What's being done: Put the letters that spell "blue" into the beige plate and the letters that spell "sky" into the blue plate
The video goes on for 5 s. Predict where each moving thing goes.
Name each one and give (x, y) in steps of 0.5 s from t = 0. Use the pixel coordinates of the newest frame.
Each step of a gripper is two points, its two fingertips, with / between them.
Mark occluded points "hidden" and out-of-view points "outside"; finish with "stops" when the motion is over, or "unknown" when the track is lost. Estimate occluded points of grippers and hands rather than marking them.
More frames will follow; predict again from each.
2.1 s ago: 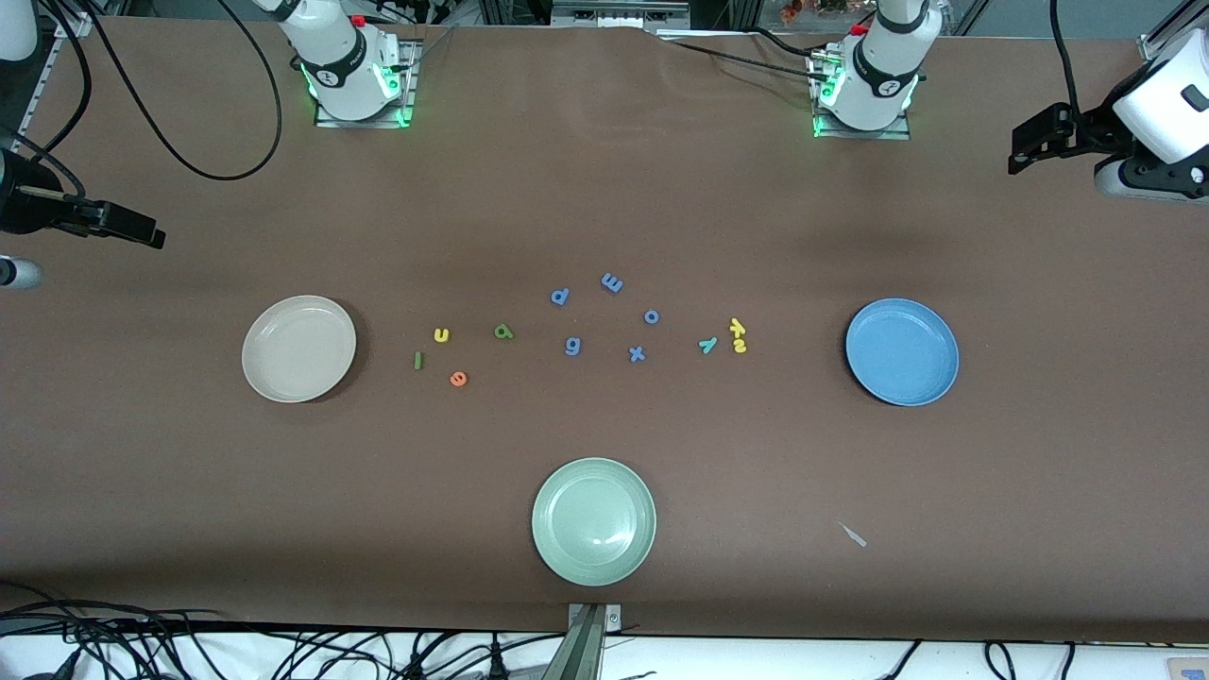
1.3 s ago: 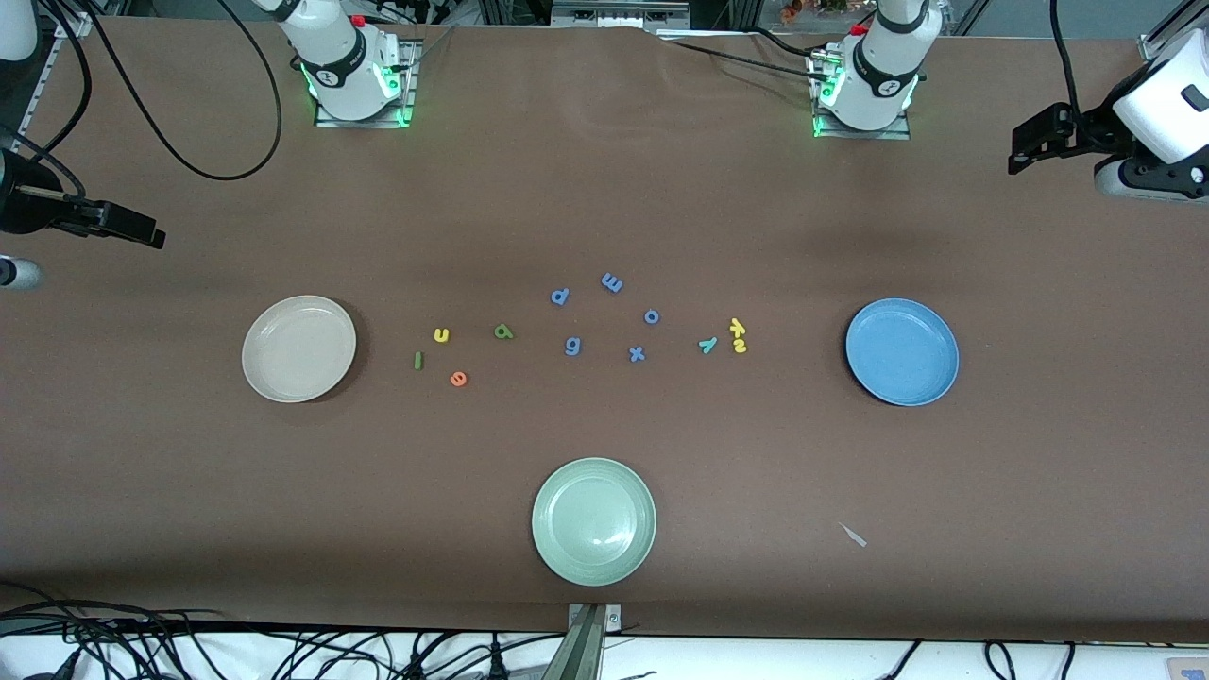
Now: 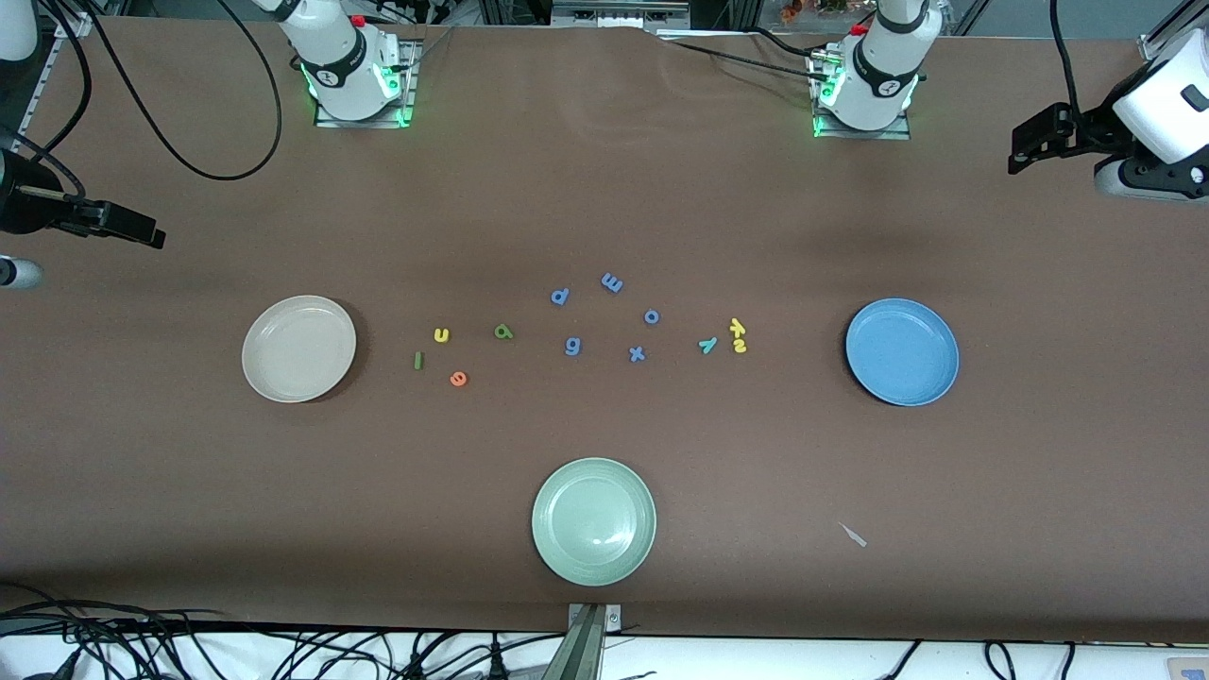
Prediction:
robot's left gripper: (1013, 165)/(1091, 173) (1007, 164)/(1084, 173) (1007, 164)/(1084, 173) (1005, 164)/(1082, 173) (990, 141)/(1065, 152) (982, 152)/(1055, 163) (1002, 179)/(1079, 189) (1028, 211)/(1110, 216) (1025, 211)/(1107, 217) (1018, 194)/(1098, 201) (1024, 177)/(1102, 183)
robot's right gripper: (93, 231)/(160, 241) (98, 232)/(166, 241) (116, 234)/(185, 241) stops

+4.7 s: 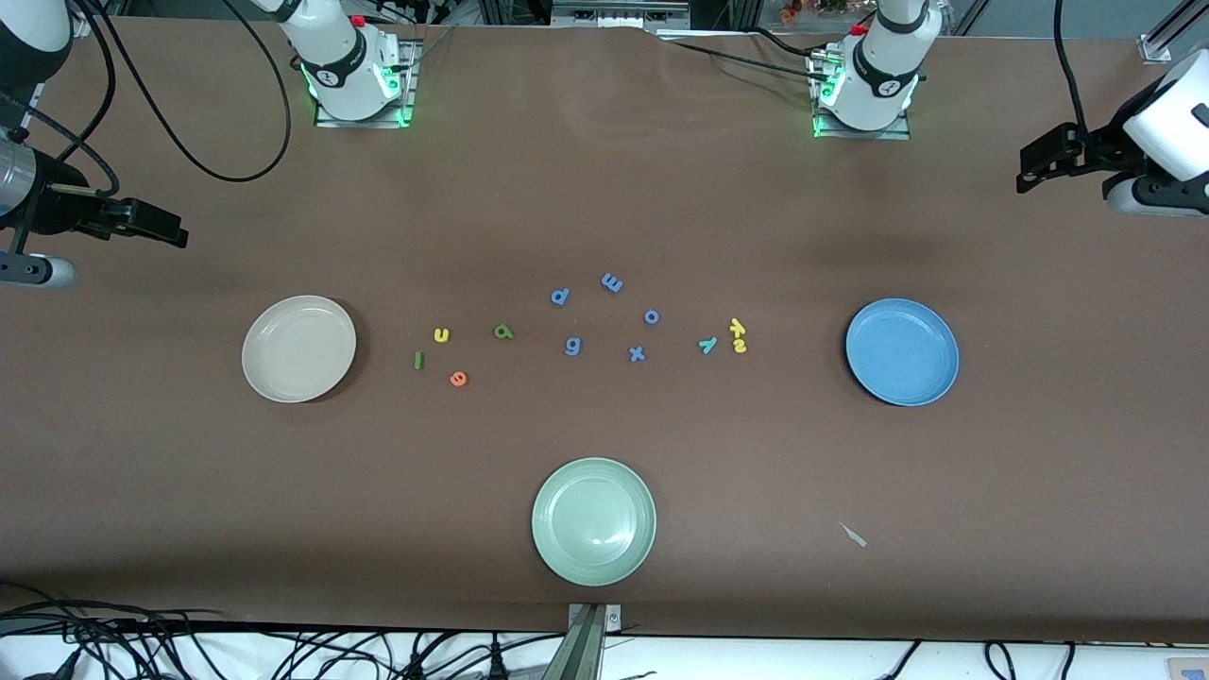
robot's left gripper: (1021, 184)/(1100, 190) (1022, 175)/(1099, 180) (1002, 176)/(1077, 183) (899, 243)/(965, 257) (828, 276)/(885, 293) (785, 290)/(836, 309) (763, 293)/(811, 310) (726, 308)/(769, 325) (724, 313)/(761, 327) (732, 322)/(754, 330) (742, 329)/(743, 329)
robot's right gripper: (113, 234)/(183, 241) (113, 234)/(182, 241) (116, 234)/(185, 241) (232, 292)/(296, 292) (351, 347)/(407, 351) (380, 362)/(429, 366) (397, 357)/(437, 359) (417, 359)/(424, 360) (372, 356)/(377, 356) (292, 348)/(299, 347) (323, 346)/(365, 345)

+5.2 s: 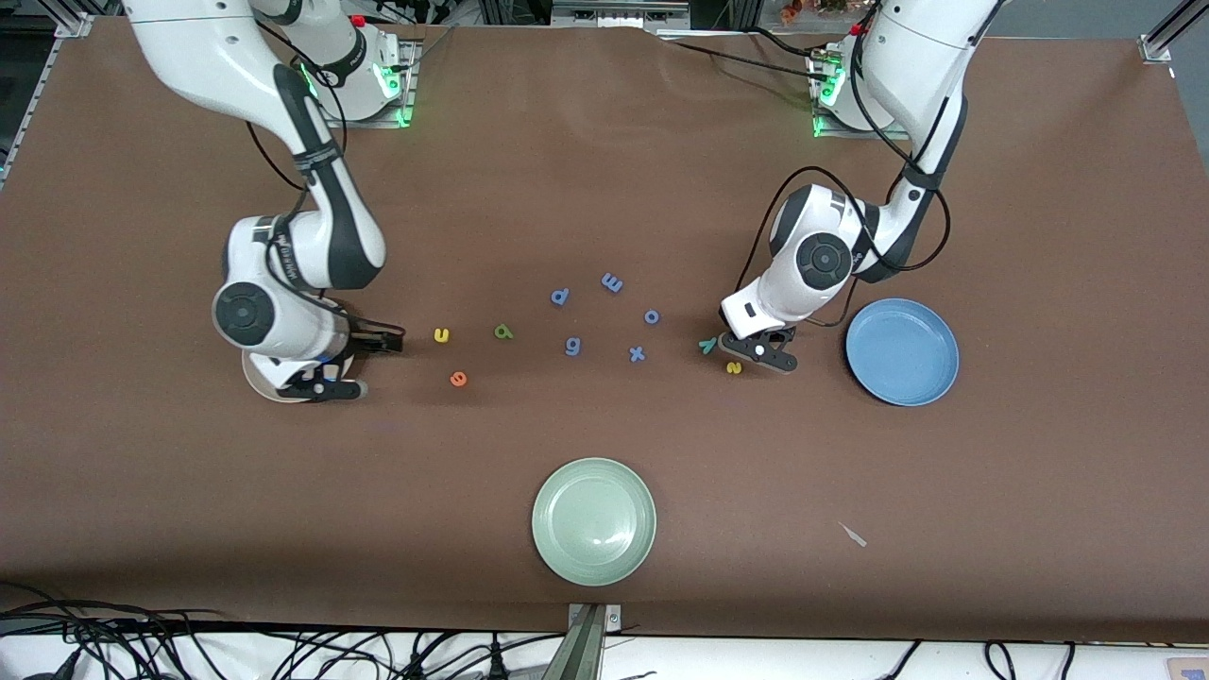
yellow letter u: (442, 334) hidden hidden hidden hidden hidden hidden hidden (314, 355) (314, 355) hidden
robot's left gripper: (736, 331)/(747, 335) (718, 333)/(754, 348) (716, 331)/(749, 345) (732, 342)/(744, 347) (758, 352)/(770, 356) (871, 340)/(882, 345) (871, 331)/(897, 344) (786, 337)/(830, 358) (733, 355)/(769, 372) (720, 353)/(754, 369) (727, 363)/(746, 372)
robot's right gripper: (343, 346)/(392, 348) (402, 340)/(450, 346) (415, 333)/(461, 339) (435, 336)/(448, 337) (398, 336)/(412, 337) (306, 348)/(320, 347) (320, 355)/(364, 352) (406, 362)/(455, 363) (429, 374)/(477, 375) (436, 378)/(477, 379) (452, 380)/(467, 380)

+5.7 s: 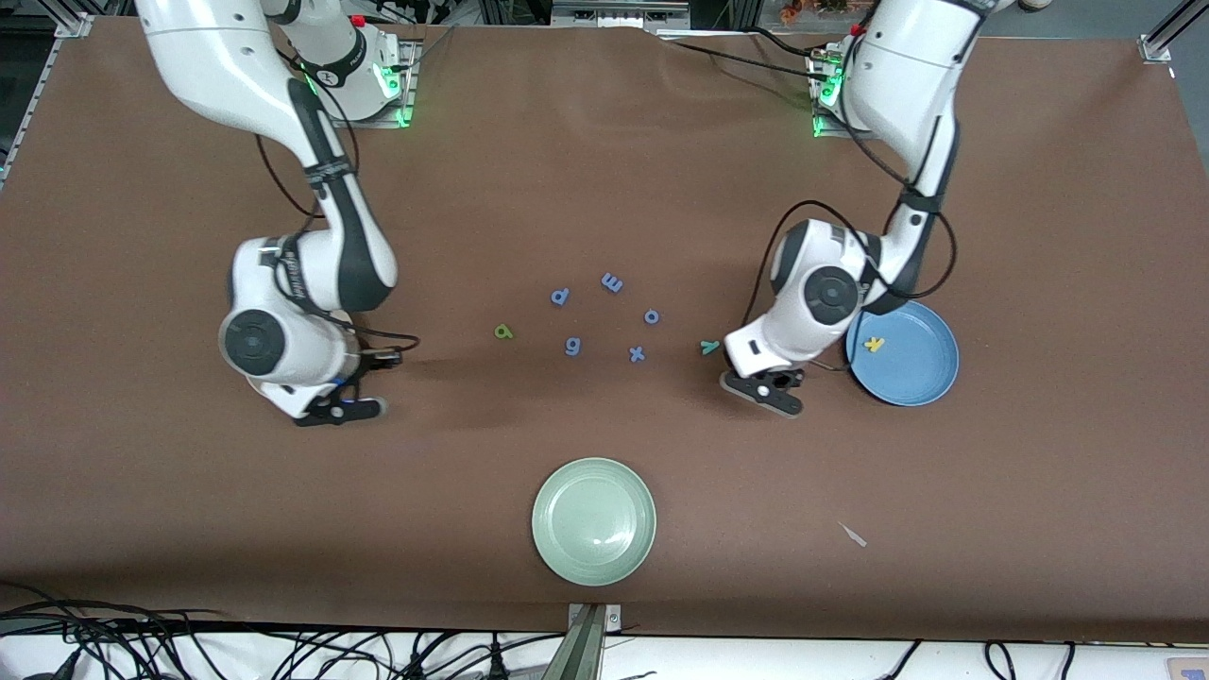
robot's left gripper: (743, 373)/(756, 379) (861, 353)/(874, 360) (867, 328)/(891, 341) (769, 328)/(811, 349) (705, 332)/(740, 349) (686, 334)/(718, 352) (687, 336)/(717, 355) (693, 334)/(728, 357) (701, 343)/(715, 352) (716, 354)/(729, 362) (844, 367)/(856, 374)
robot's right gripper: (369, 365)/(386, 363) (316, 344)/(331, 341) (318, 339)/(359, 335) (402, 333)/(450, 339) (453, 323)/(499, 332) (473, 329)/(519, 336) (486, 333)/(518, 338) (494, 335)/(514, 338) (494, 335)/(513, 337) (452, 340)/(471, 341) (323, 342)/(344, 342)

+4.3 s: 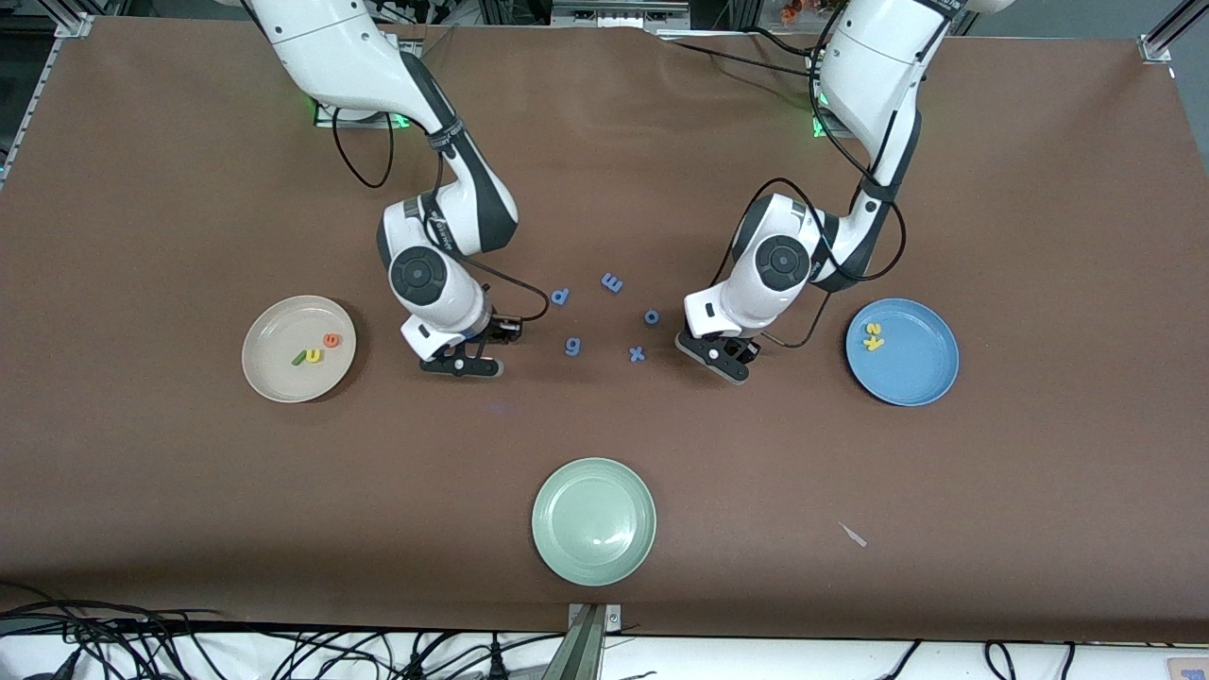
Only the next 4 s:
robot's left gripper: (702, 344)/(715, 352) (797, 378)/(809, 384) (895, 342)/(907, 349) (914, 335)/(939, 349) (926, 321)/(976, 349) (982, 222)/(1047, 253) (991, 144)/(1073, 155) (1023, 188)/(1102, 197) (1024, 203)/(1101, 212)
robot's right gripper: (484, 338)/(503, 339) (368, 341)/(389, 341) (294, 340)/(321, 341) (298, 338)/(351, 341) (330, 313)/(388, 316) (258, 275)/(323, 276) (155, 207)/(226, 212) (130, 220)/(202, 228) (106, 230)/(177, 241)

